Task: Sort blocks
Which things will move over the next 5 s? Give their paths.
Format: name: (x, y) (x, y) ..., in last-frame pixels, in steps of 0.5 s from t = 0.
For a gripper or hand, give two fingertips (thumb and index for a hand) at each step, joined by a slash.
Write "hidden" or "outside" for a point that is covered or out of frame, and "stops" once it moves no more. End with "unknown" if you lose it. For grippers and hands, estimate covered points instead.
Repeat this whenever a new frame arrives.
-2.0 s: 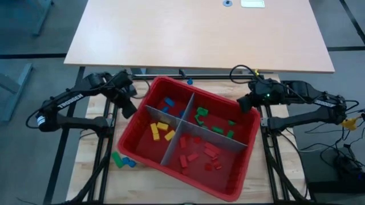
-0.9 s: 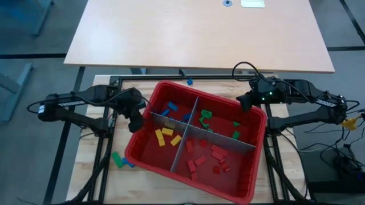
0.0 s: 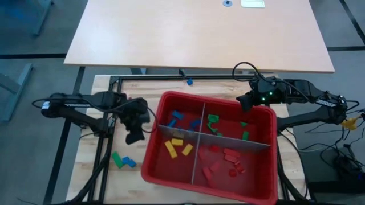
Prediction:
red divided bin with blocks: (213, 146) (215, 147) (215, 147) (214, 148) (214, 151) (213, 155) stops
left gripper: (143, 138)/(144, 136) (148, 144)/(150, 142) (144, 125)/(145, 123) (145, 126)/(147, 124) (145, 126)/(147, 124) (145, 127)/(147, 124) (144, 127)/(146, 125) (144, 127)/(146, 125) (144, 127)/(145, 125) (143, 126)/(145, 124) (145, 117)/(148, 113)
right gripper: (238, 102)/(236, 99) (236, 103)/(234, 100) (230, 105)/(228, 102) (211, 100)/(210, 97) (205, 103)/(204, 100) (205, 100)/(203, 97) (207, 72)/(205, 69) (198, 63)/(196, 61) (192, 65)/(190, 63) (203, 65)/(201, 63) (207, 79)/(206, 76)

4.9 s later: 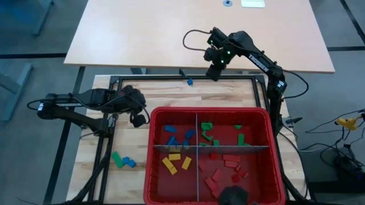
left gripper: (144, 122)/(146, 120) (149, 97)/(156, 85) (168, 85)/(170, 83) (186, 60)/(188, 58) (188, 63)/(189, 61) (177, 59)/(179, 57) (149, 59)/(150, 56) (147, 74)/(150, 71) (148, 89)/(150, 86) (151, 91)/(152, 89) (153, 90)/(155, 88)
right gripper: (207, 76)/(205, 73) (209, 91)/(208, 88) (207, 101)/(205, 98) (206, 107)/(204, 104) (213, 104)/(211, 101) (217, 102)/(215, 100) (214, 105)/(212, 102) (214, 112)/(212, 109) (216, 123)/(215, 121) (237, 163)/(234, 160) (262, 194)/(259, 192)

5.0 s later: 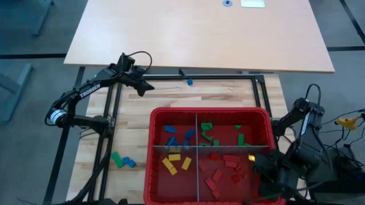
red divided bin with blocks: (213, 155) (213, 155) (213, 155) (209, 152) (197, 142) (190, 136) (194, 137) (198, 137) (202, 138) (205, 138) (207, 139)
left gripper: (153, 90)/(155, 88) (156, 90)/(158, 88) (160, 91)/(161, 89) (160, 93)/(162, 91) (158, 95)/(160, 93) (159, 97)/(161, 95) (163, 99)/(165, 97) (164, 102)/(166, 100) (164, 106)/(166, 104) (158, 116)/(160, 114) (152, 126)/(155, 124)
right gripper: (262, 194)/(259, 192) (263, 198)/(260, 196) (264, 202)/(261, 201) (261, 193)/(258, 192) (248, 172)/(245, 170) (240, 153)/(237, 151) (246, 147)/(243, 145) (250, 143)/(247, 141) (253, 134)/(250, 131) (253, 122)/(250, 120) (253, 111)/(250, 108)

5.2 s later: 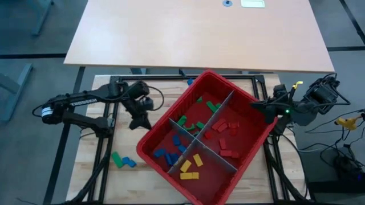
red divided bin with blocks: (208, 139) (208, 139) (209, 139) (210, 141) (211, 143) (213, 146) (213, 147) (213, 147) (216, 144) (221, 137) (222, 134)
left gripper: (150, 130)/(152, 128) (145, 134)/(147, 132) (139, 138)/(141, 136) (138, 141)/(140, 138) (140, 142)/(142, 139) (142, 143)/(144, 140) (141, 142)/(143, 140) stops
right gripper: (253, 106)/(250, 104) (252, 106)/(250, 103) (252, 106)/(249, 103) (251, 109)/(249, 106) (251, 115)/(249, 112) (251, 121)/(249, 118) (243, 122)/(241, 119) (237, 114)/(235, 111) (235, 102)/(233, 99) (233, 91)/(231, 88) (233, 88)/(230, 85)

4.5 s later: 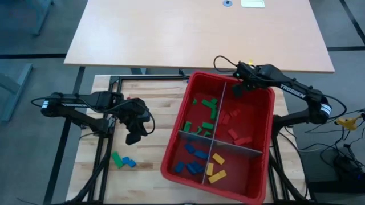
red divided bin with blocks: (221, 137) (222, 134) (224, 132) (225, 129) (225, 122) (225, 122) (225, 122) (225, 122) (232, 122) stops
left gripper: (139, 141)/(141, 138) (140, 140)/(142, 138) (140, 140)/(142, 138) (140, 140)/(143, 137) (141, 139)/(144, 137) (145, 137)/(147, 134) (164, 127)/(167, 125) (177, 121)/(179, 119) (187, 117)/(189, 115) (186, 107)/(189, 105) (181, 85)/(184, 82)
right gripper: (233, 91)/(231, 88) (233, 88)/(230, 85) (232, 86)/(230, 83) (231, 83)/(229, 80) (221, 76)/(220, 73) (227, 72)/(225, 69) (226, 89)/(224, 87) (227, 98)/(226, 95) (230, 100)/(229, 97) (228, 97)/(226, 94) (226, 100)/(225, 97)

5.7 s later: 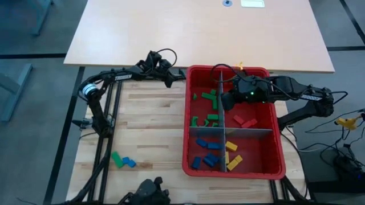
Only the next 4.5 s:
left gripper: (181, 81)/(184, 79) (188, 80)/(189, 78) (190, 80)/(191, 78) (190, 81)/(192, 79) (190, 82)/(192, 80) stops
right gripper: (222, 99)/(220, 96) (220, 105)/(218, 102) (220, 108)/(218, 105) (220, 109)/(218, 106) (220, 109)/(218, 107) (221, 110)/(219, 108) (222, 112)/(221, 109) stops
human hand: outside (170, 199)/(159, 192) (172, 197)/(162, 190) (173, 197)/(163, 190) (172, 197)/(163, 190) (172, 197)/(164, 191) (173, 199)/(167, 193) (174, 197)/(168, 193) (174, 194)/(168, 190) (174, 191)/(168, 189)

